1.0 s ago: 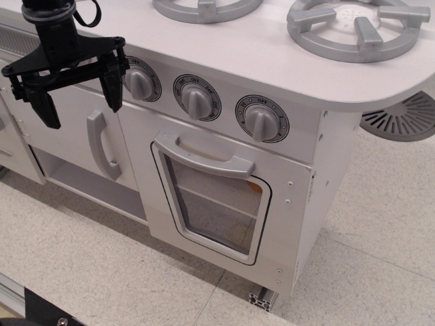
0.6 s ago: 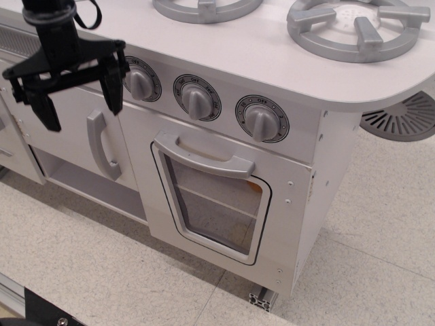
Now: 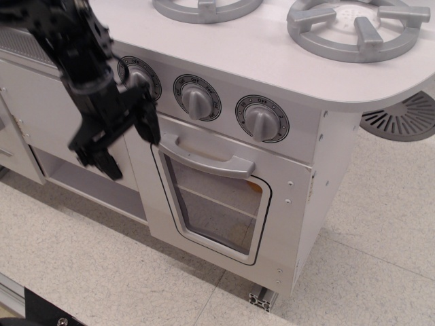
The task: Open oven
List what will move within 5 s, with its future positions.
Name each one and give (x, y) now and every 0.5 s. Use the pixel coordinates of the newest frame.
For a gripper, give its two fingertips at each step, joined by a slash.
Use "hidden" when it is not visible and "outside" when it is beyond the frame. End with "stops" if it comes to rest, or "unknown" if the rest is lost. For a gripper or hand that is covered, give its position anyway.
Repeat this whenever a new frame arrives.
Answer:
white oven door with window: (214, 197) (214, 197) (214, 197) (211, 202) (203, 223) (203, 223) (203, 223) (202, 225) (200, 236) (218, 267) (245, 289)
black robot gripper: (118, 178)/(156, 143) (142, 186)/(175, 149) (162, 189)/(190, 149) (162, 200)/(193, 158) (124, 217)/(171, 188) (84, 182)/(136, 162) (80, 134)/(135, 124) (97, 155)/(148, 150) (109, 192)/(162, 185) (131, 249)/(184, 227) (168, 299)/(213, 261)

